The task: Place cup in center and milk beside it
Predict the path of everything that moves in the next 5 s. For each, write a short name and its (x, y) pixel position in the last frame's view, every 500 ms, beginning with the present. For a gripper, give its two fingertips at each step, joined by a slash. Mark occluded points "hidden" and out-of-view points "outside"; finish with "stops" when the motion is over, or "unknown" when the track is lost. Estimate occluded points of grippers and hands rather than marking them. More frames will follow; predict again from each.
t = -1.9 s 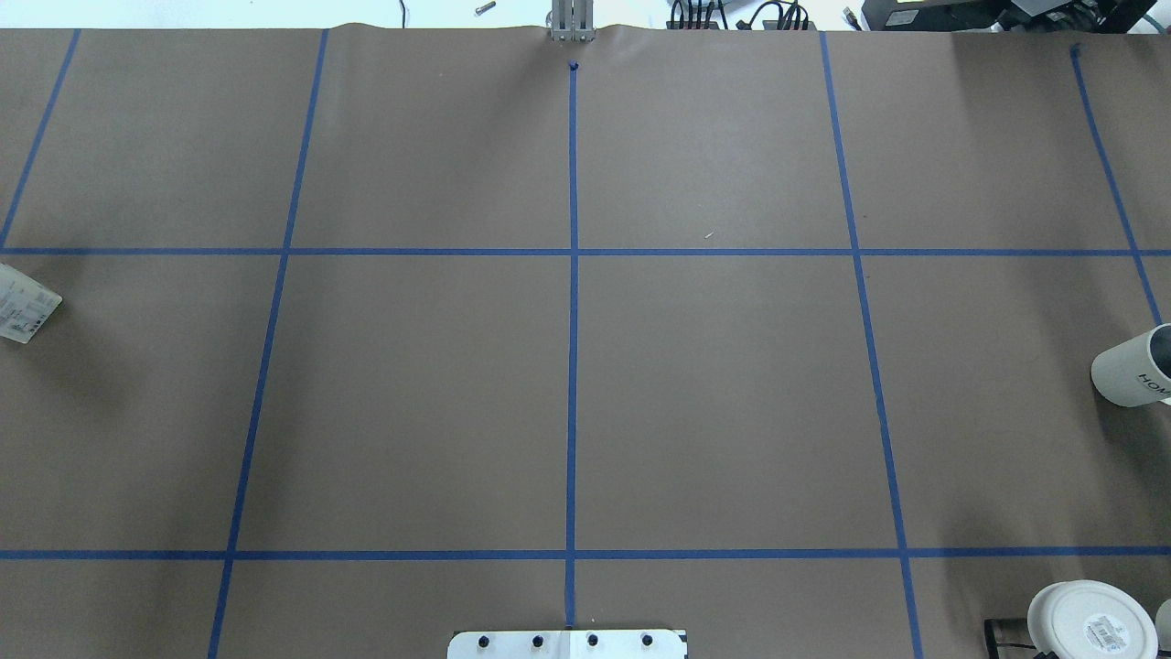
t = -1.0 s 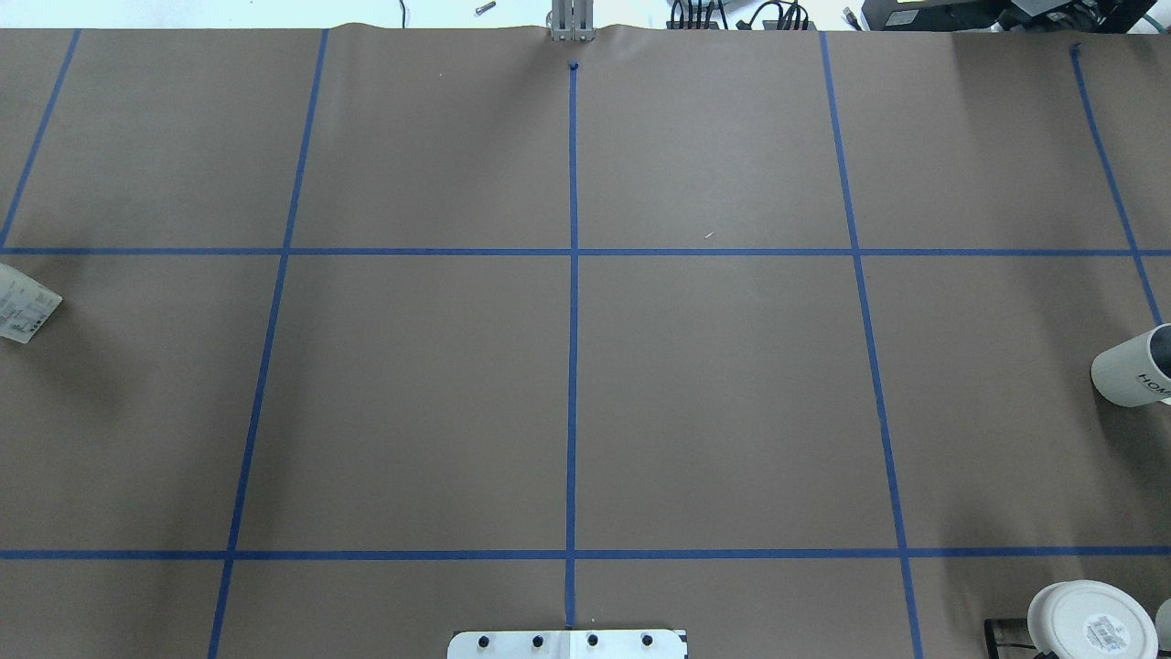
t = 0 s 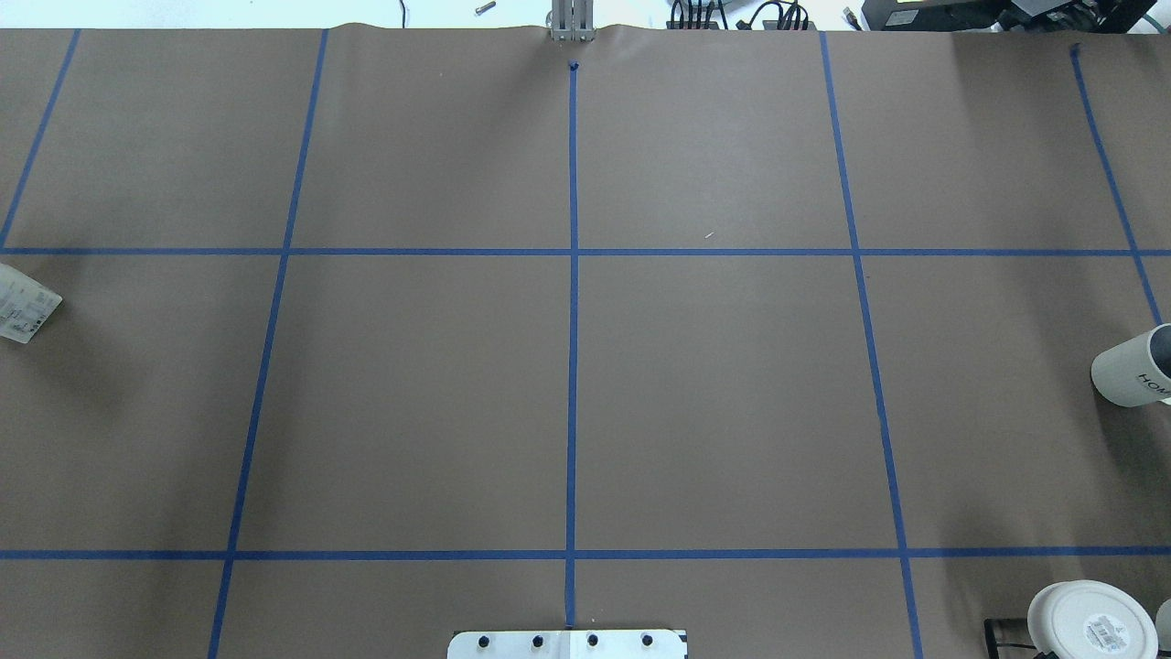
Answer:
white mug: (1138, 366) (1138, 366) (1138, 366) (1138, 366) (1138, 366) (1138, 366) (1133, 362) (1113, 327) (1066, 255) (853, 194) (678, 229)
robot's right gripper: outside outside outside outside outside outside outside outside (1077, 218)/(1079, 218) (856, 200)/(859, 200) (705, 229)/(708, 229)

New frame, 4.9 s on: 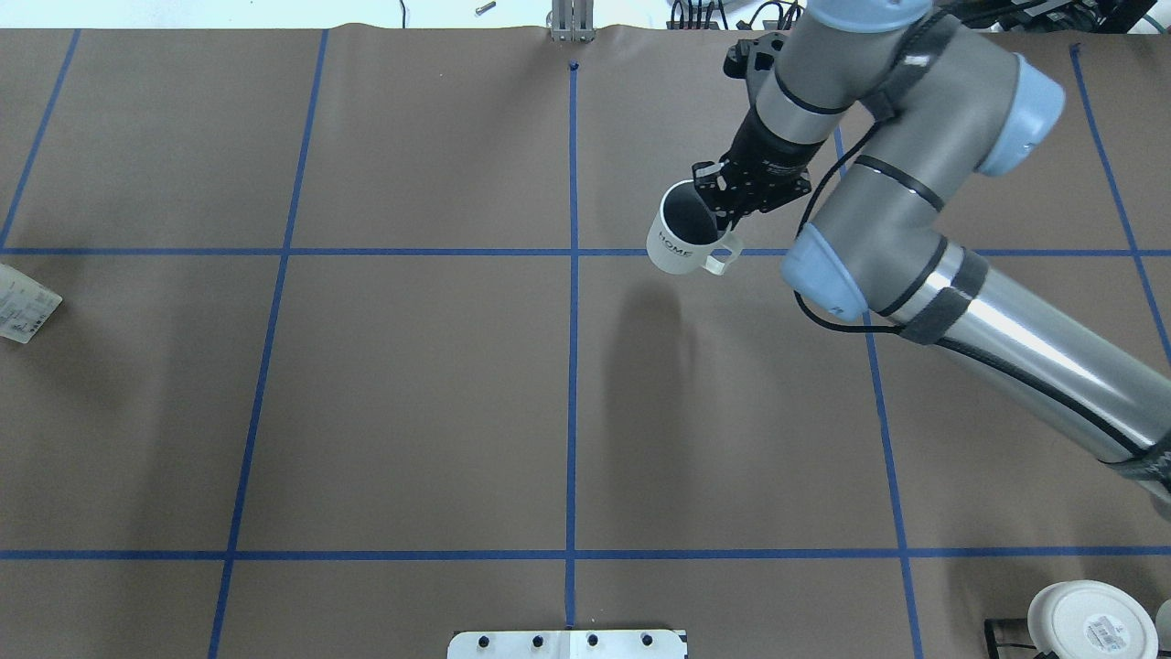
white mug: (690, 229) (626, 232) (609, 241) (600, 253) stops
robot's right gripper: (724, 227)/(728, 227) (656, 228)/(659, 228) (631, 246)/(634, 247) (619, 250)/(636, 252) (602, 213)/(663, 223) (657, 171)/(731, 189) (707, 170)/(782, 189) (724, 176)/(799, 195) (729, 179)/(804, 198) stops

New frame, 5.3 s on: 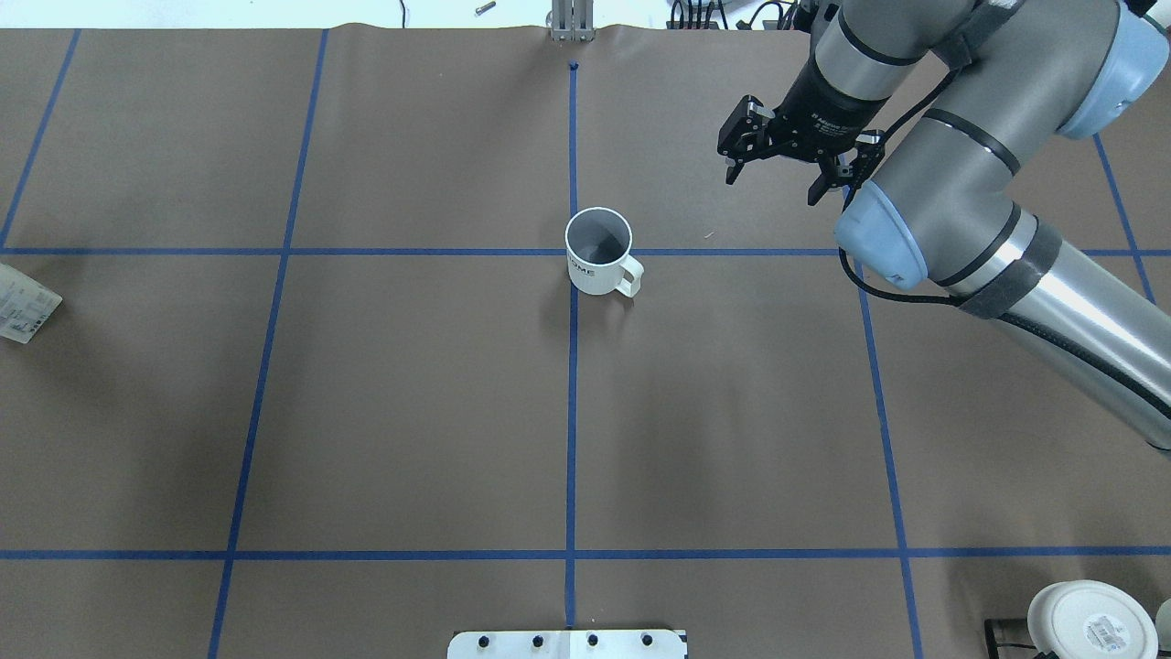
blue and white milk carton: (18, 302) (18, 302) (18, 302) (20, 289) (47, 232) (175, 153) (379, 201) (481, 231) (520, 241) (532, 241) (537, 238)
robot's left gripper: outside outside outside outside outside (102, 91)/(145, 88) (339, 162)/(378, 152) (452, 196)/(491, 186) (494, 210)/(531, 201) (487, 206)/(545, 193) (424, 161)/(505, 147)
robot's right gripper: (732, 181)/(807, 200) (732, 180)/(807, 199) (732, 181)/(807, 200) (732, 182)/(807, 201) (743, 188)/(818, 207) (771, 192)/(847, 210) (836, 193)/(911, 202) (903, 200)/(976, 199) (907, 200)/(981, 199) (908, 198)/(982, 197) (922, 188)/(996, 189)

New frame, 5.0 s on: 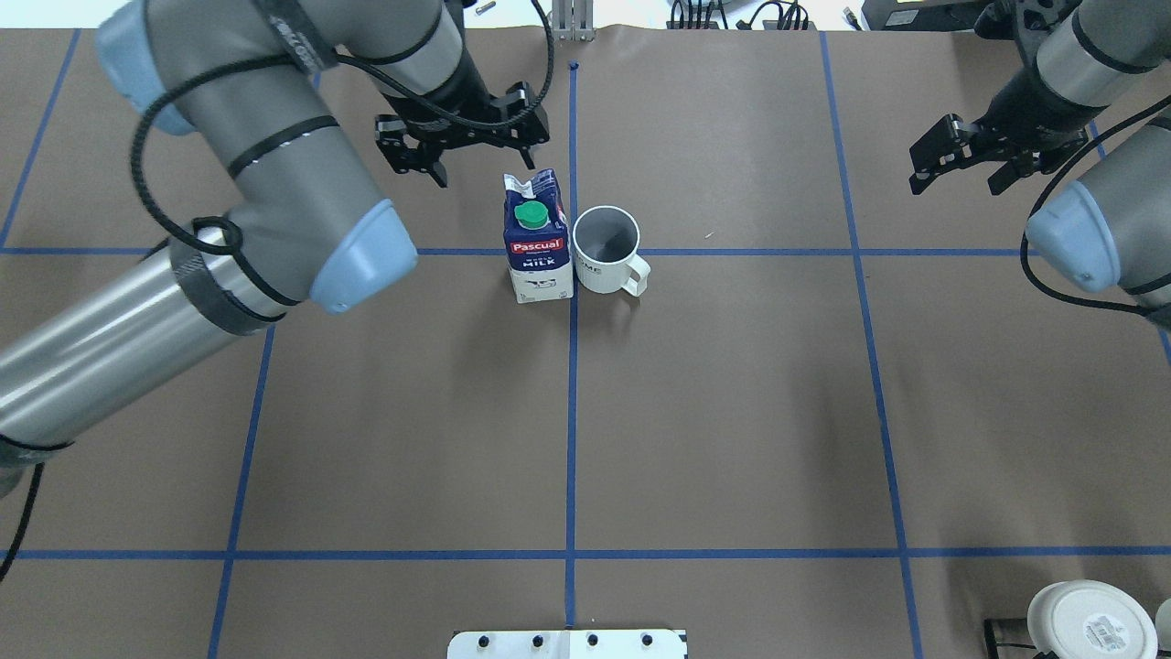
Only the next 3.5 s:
robot's left gripper: (407, 158)/(488, 146) (196, 149)/(276, 150) outside/(41, 189) outside outside outside outside outside
robot's right gripper: (924, 187)/(998, 188) (960, 187)/(1036, 182) (1067, 209)/(1147, 204) outside outside outside outside outside

